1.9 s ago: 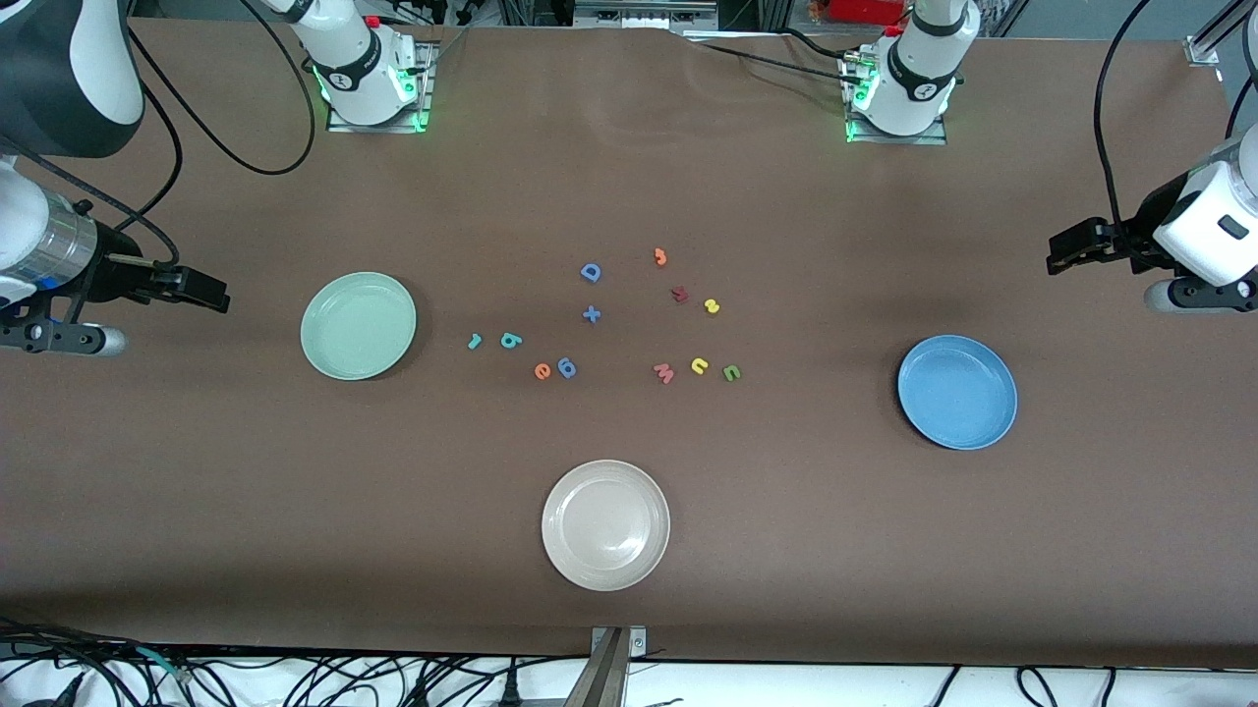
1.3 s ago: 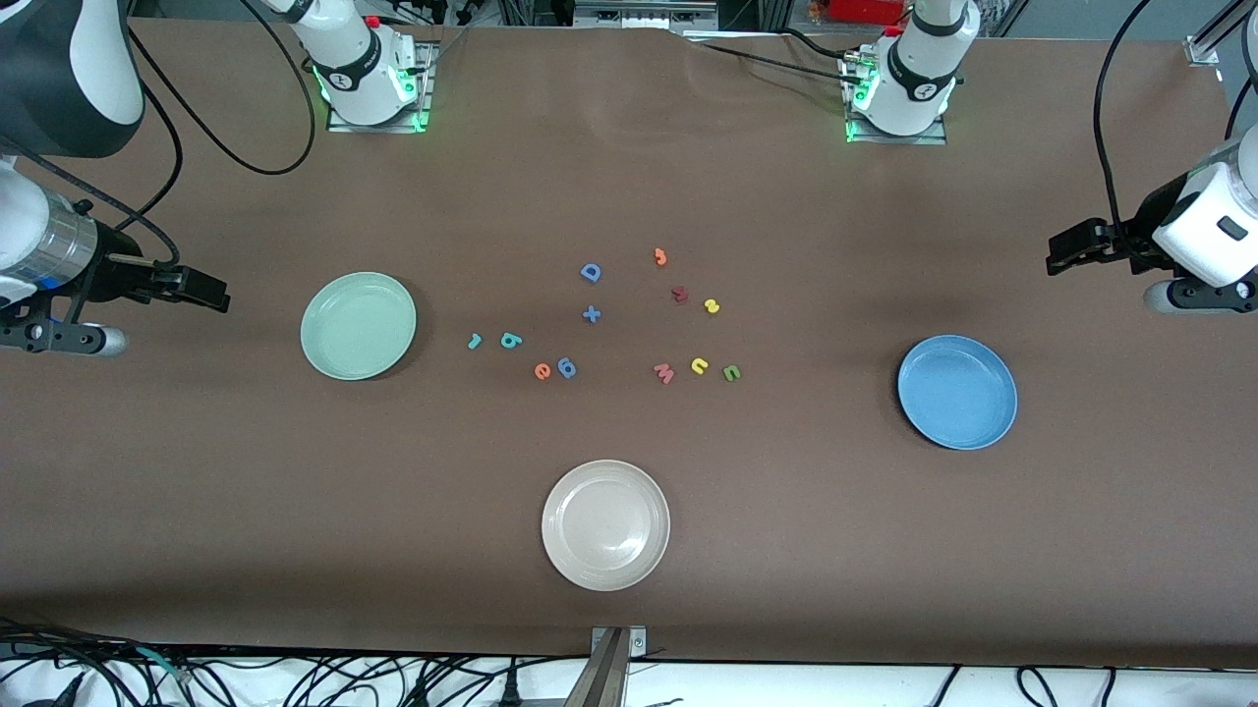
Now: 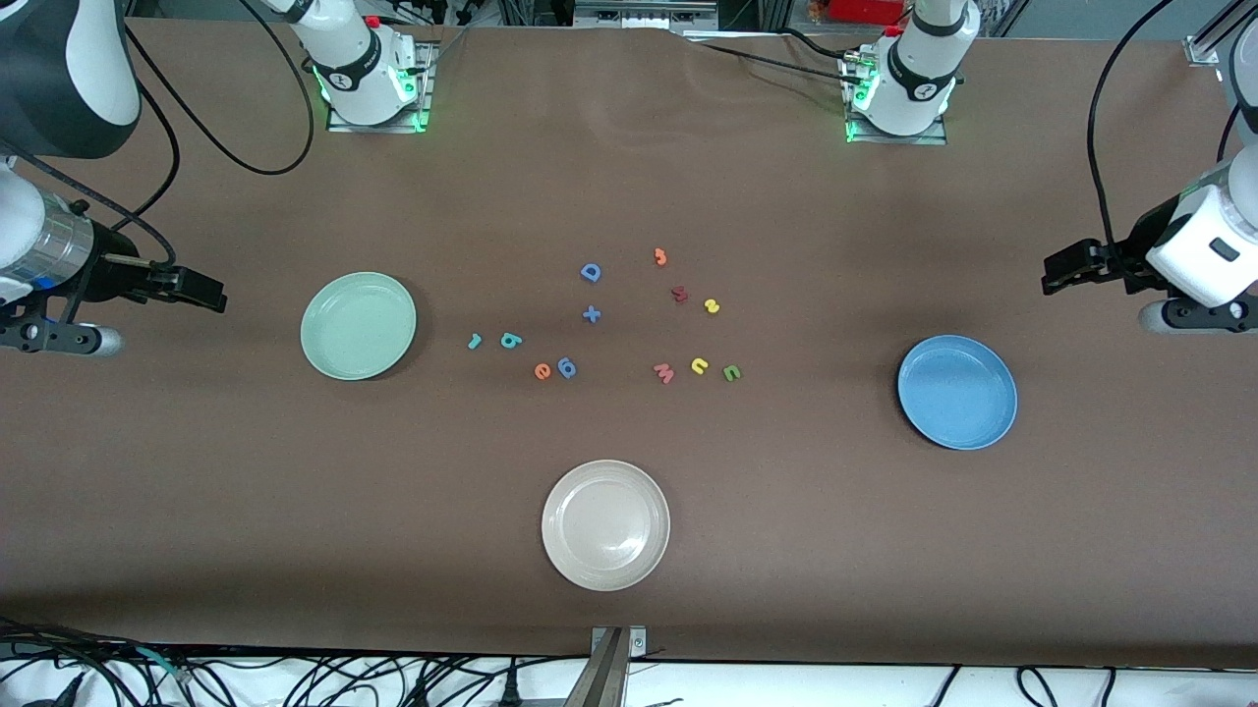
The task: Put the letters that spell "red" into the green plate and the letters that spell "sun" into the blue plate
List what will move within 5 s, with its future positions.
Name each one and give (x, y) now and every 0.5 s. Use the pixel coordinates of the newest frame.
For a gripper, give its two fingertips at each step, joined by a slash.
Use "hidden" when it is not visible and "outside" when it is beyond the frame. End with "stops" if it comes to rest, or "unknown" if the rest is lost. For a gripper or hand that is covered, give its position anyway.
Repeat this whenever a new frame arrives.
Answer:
robot's left gripper: (1047, 284)/(1125, 283) (968, 310)/(1035, 311) (838, 345)/(897, 332) (743, 375)/(791, 356) (733, 377)/(779, 357) (723, 379)/(769, 359) (717, 381)/(754, 365) (729, 379)/(741, 374) (761, 387)/(774, 381) (879, 393)/(893, 389) (940, 393)/(957, 390)
robot's right gripper: (151, 298)/(221, 306) (161, 300)/(229, 309) (254, 304)/(315, 324) (360, 326)/(411, 355) (402, 332)/(447, 361) (441, 329)/(480, 357) (455, 328)/(492, 354) (463, 329)/(484, 344) (471, 335)/(476, 339) (459, 336)/(463, 339) (370, 324)/(376, 327)

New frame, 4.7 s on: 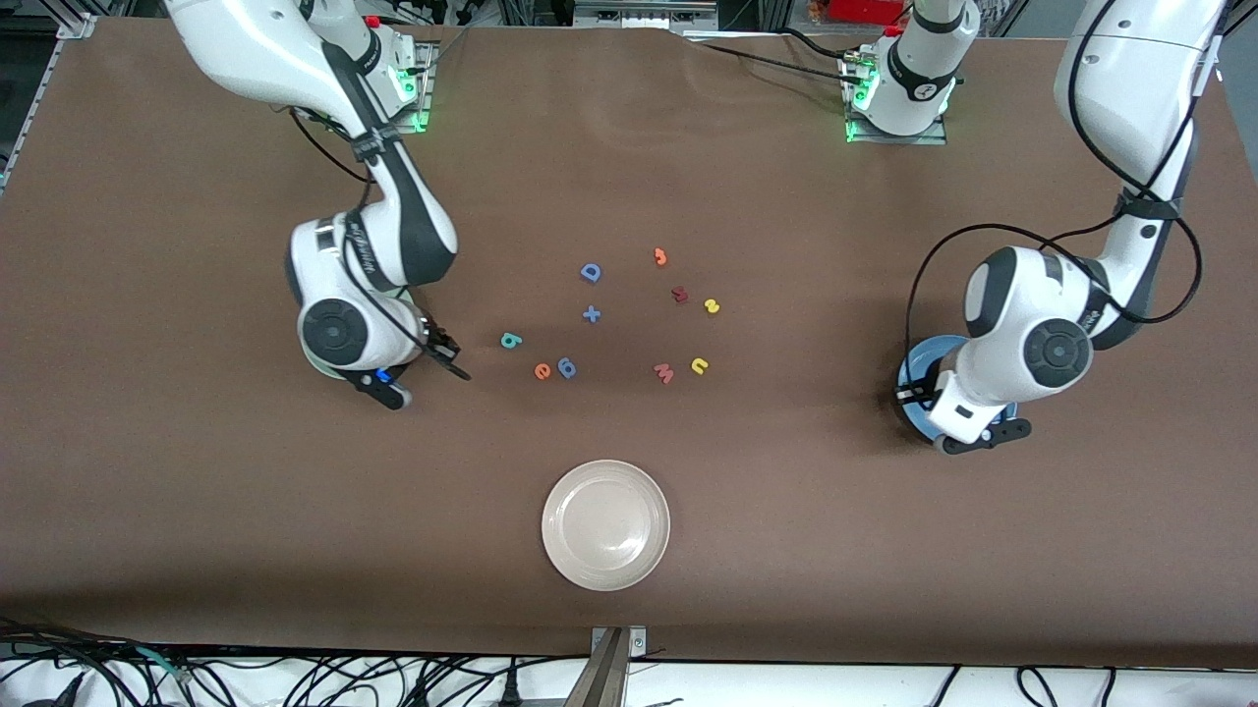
robot's left gripper: (909, 394)/(923, 390) (940, 394)/(969, 389) (886, 399)/(935, 381) (787, 389)/(827, 358) (717, 385)/(749, 348) (681, 384)/(712, 346) (687, 390)/(716, 352) (688, 389)/(713, 356) (692, 383)/(704, 366) stops
robot's right gripper: (433, 329)/(438, 333) (332, 322)/(338, 324) (324, 322)/(329, 323) (322, 318)/(344, 327) (336, 321)/(377, 341) (425, 311)/(458, 342) (483, 313)/(507, 350) (496, 318)/(516, 356) (505, 320)/(521, 356) (512, 330)/(519, 346) (512, 331)/(519, 347)

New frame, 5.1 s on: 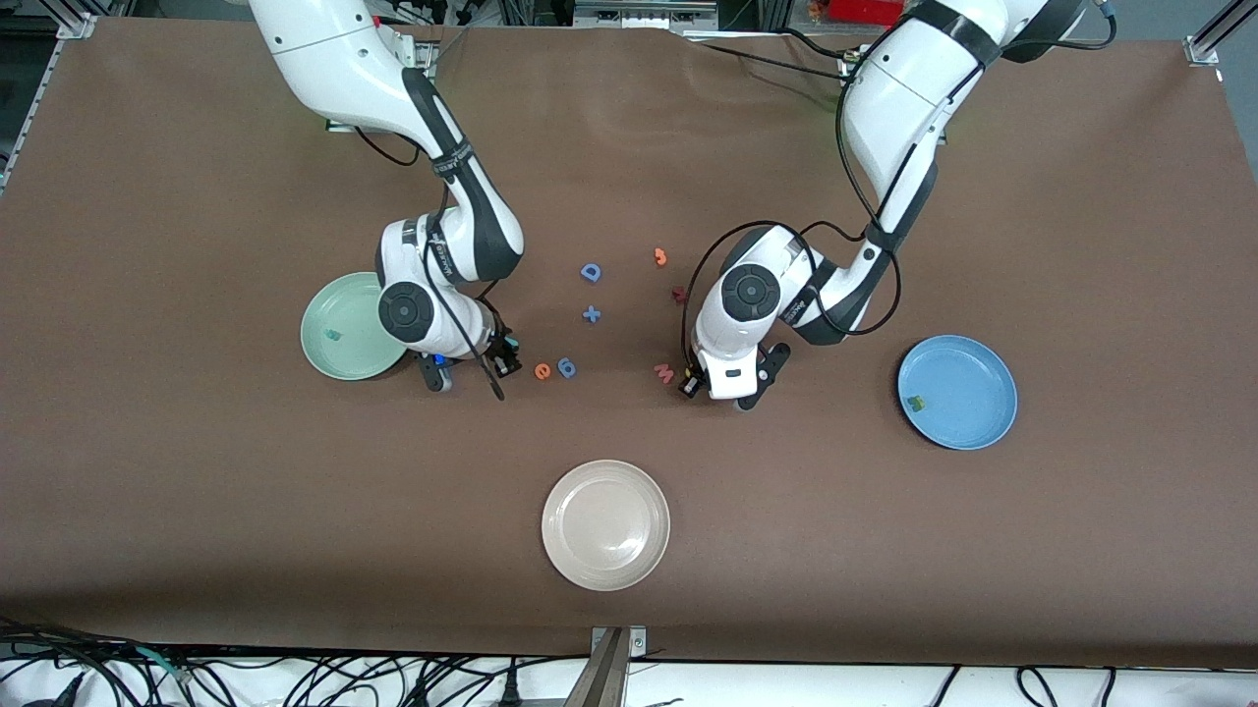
teal letter d: (507, 340) (433, 334) (362, 331) (350, 328) (355, 327) hidden hidden hidden (356, 326) stops
yellow letter n: (694, 367) (694, 367) (694, 367) (701, 373) (765, 385) (871, 400) (981, 414) hidden (981, 416) stops
robot's left gripper: (694, 381)/(703, 370) (695, 381)/(703, 371) (695, 381)/(703, 371) (698, 385)/(706, 374) (762, 397)/(772, 387) (883, 420)/(895, 412) (984, 421)/(1008, 414) (934, 417)/(985, 399) (792, 372)/(837, 345) (743, 337)/(781, 305) (717, 317)/(751, 285)
robot's right gripper: (508, 334)/(515, 349) (434, 325)/(445, 341) (349, 322)/(363, 334) (341, 319)/(354, 330) (350, 318)/(365, 331) (348, 319)/(381, 348) (416, 329)/(447, 364) (493, 345)/(512, 384) (529, 350)/(546, 388) (538, 351)/(555, 386) (545, 363)/(553, 379)

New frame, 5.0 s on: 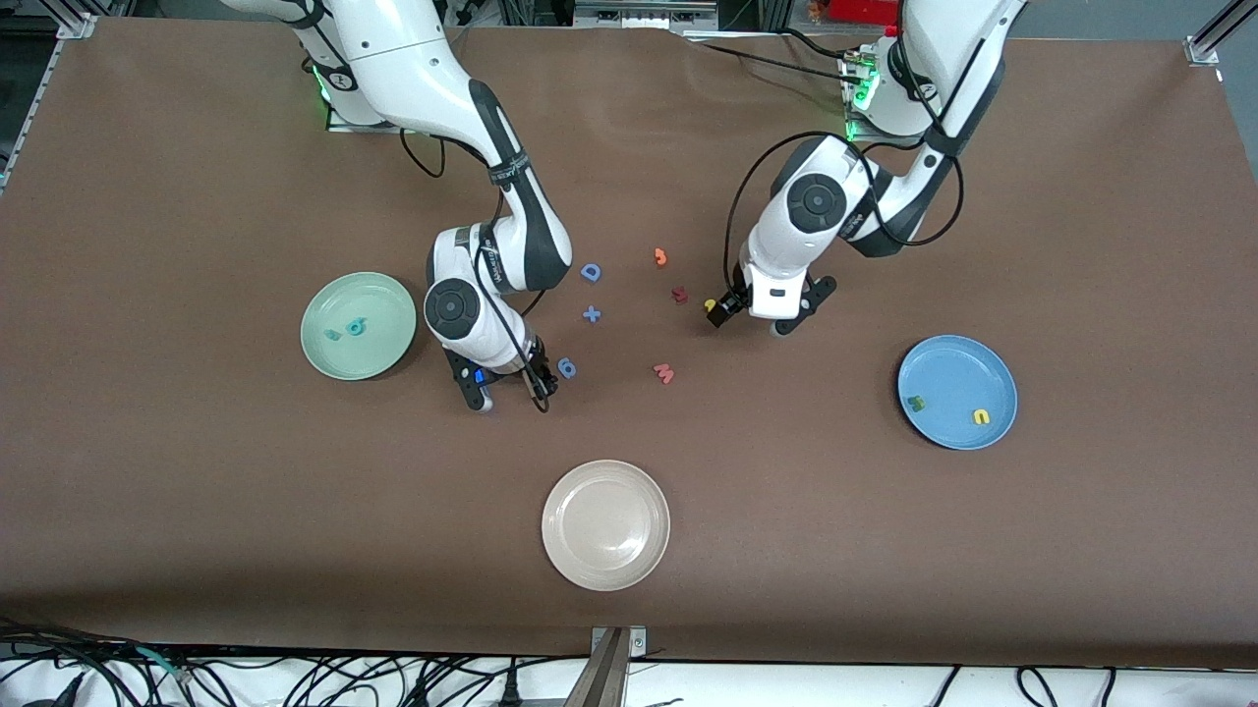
yellow letter s: (712, 304) hidden (712, 304) hidden hidden hidden hidden hidden (946, 375) hidden (947, 375)
robot's left gripper: (718, 318)/(753, 286) (707, 310)/(740, 278) (703, 307)/(735, 275) (698, 314)/(732, 283) (704, 311)/(722, 295) (710, 312)/(719, 304) (800, 358)/(809, 351) (911, 372)/(922, 366) (952, 374)/(980, 363) (948, 373)/(1001, 355) (949, 321)/(1008, 312)
robot's right gripper: (544, 362)/(553, 380) (544, 366)/(550, 379) (477, 362)/(485, 375) (369, 331)/(381, 341) (375, 308)/(387, 316) (372, 307)/(392, 321) (343, 321)/(386, 351) (305, 335)/(352, 366) (242, 341)/(299, 362) (187, 313)/(250, 328) (176, 308)/(240, 321)

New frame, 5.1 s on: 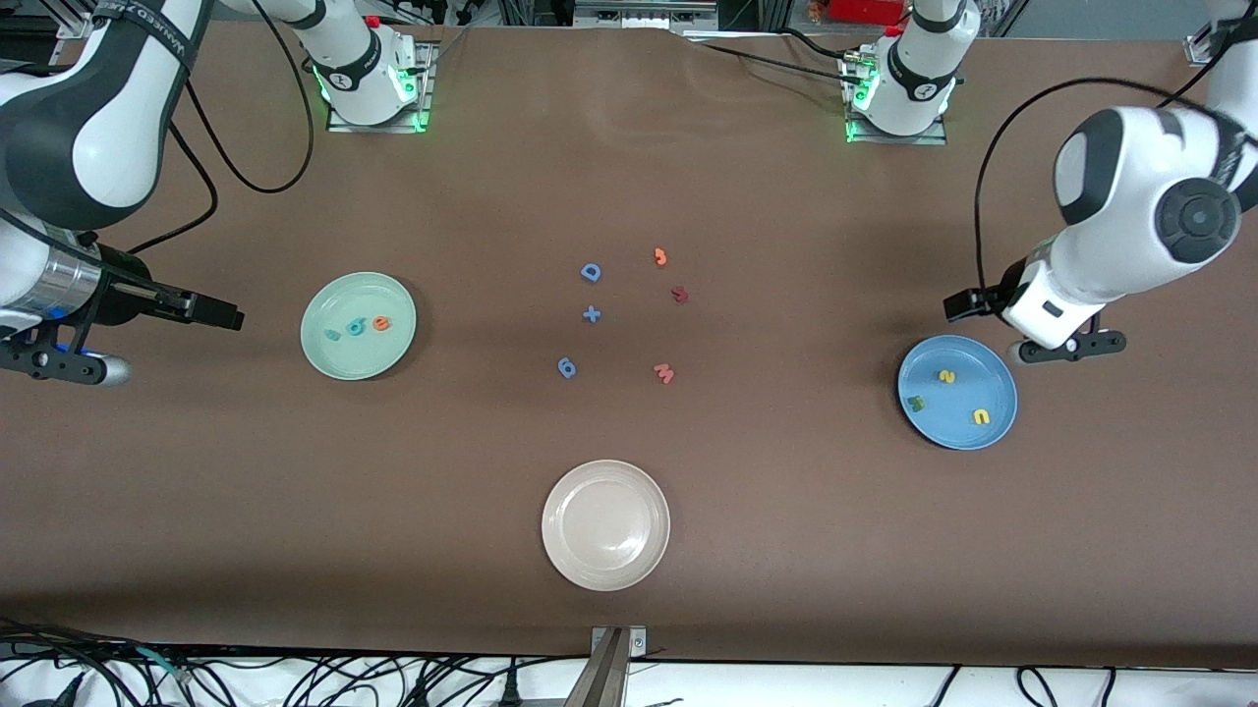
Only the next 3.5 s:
robot's left gripper: (952, 314)/(1012, 306) (996, 278)/(1066, 272) (1031, 260)/(1107, 257) (1050, 243)/(1129, 242) (1071, 228)/(1151, 226) stops
robot's right gripper: (174, 308)/(239, 321) (166, 314)/(234, 323) (149, 323)/(219, 329) (106, 324)/(183, 323) (100, 330)/(175, 328) (98, 324)/(176, 322) (77, 320)/(155, 323) (86, 310)/(160, 312)

